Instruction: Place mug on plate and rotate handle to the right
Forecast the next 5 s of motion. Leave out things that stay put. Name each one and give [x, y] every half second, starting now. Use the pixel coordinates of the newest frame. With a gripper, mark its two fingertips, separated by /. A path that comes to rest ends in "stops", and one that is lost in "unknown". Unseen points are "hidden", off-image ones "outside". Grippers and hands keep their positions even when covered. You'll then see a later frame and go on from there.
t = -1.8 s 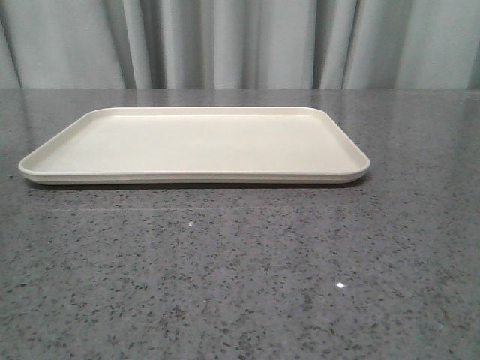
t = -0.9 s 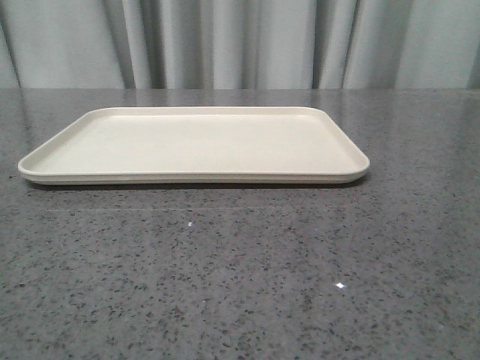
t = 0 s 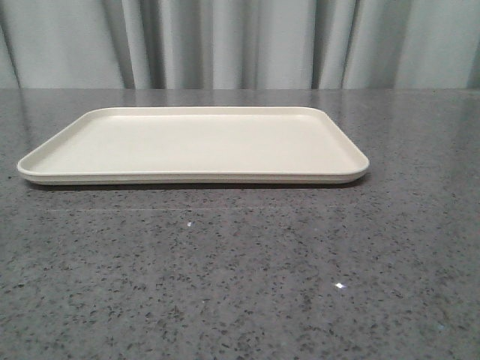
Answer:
white smiley mug with black handle: hidden hidden hidden hidden hidden [173, 47] [203, 96] [203, 97] [204, 106] [210, 103] [212, 102]
left gripper: outside outside outside outside outside outside [174, 58]/[161, 57] [175, 60]/[161, 58] [176, 70]/[163, 67] [180, 63]/[167, 60] [184, 54]/[169, 52]

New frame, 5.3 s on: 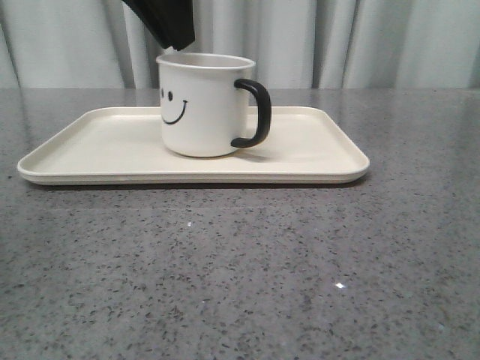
white smiley mug with black handle: [209, 104] [202, 106] [202, 106] [202, 106] [202, 106] [202, 106] [202, 106] [202, 106] [202, 99] [204, 60] [206, 22]
right gripper: outside outside outside outside outside outside outside [229, 40]/[256, 32] [227, 65]/[253, 57] outside outside

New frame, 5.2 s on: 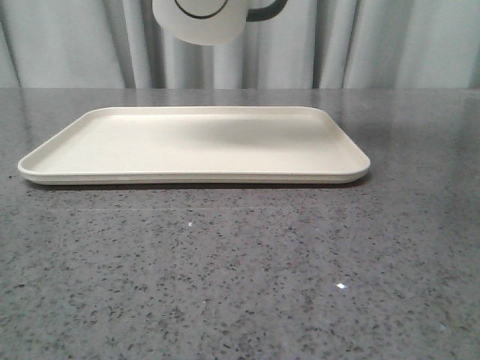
white smiley mug with black handle: [206, 6] [204, 20] [202, 68] [212, 79] [216, 92] [217, 97] [216, 98] [216, 99] [215, 100] [214, 103] [213, 106]
right gripper: outside outside [211, 51]/[223, 47] [222, 64]/[234, 59] [227, 77]/[239, 73] [227, 83]/[239, 78] [227, 83]/[240, 78] [226, 83]/[241, 78] [226, 83]/[242, 77] [224, 80]/[242, 73] [221, 76]/[241, 67]

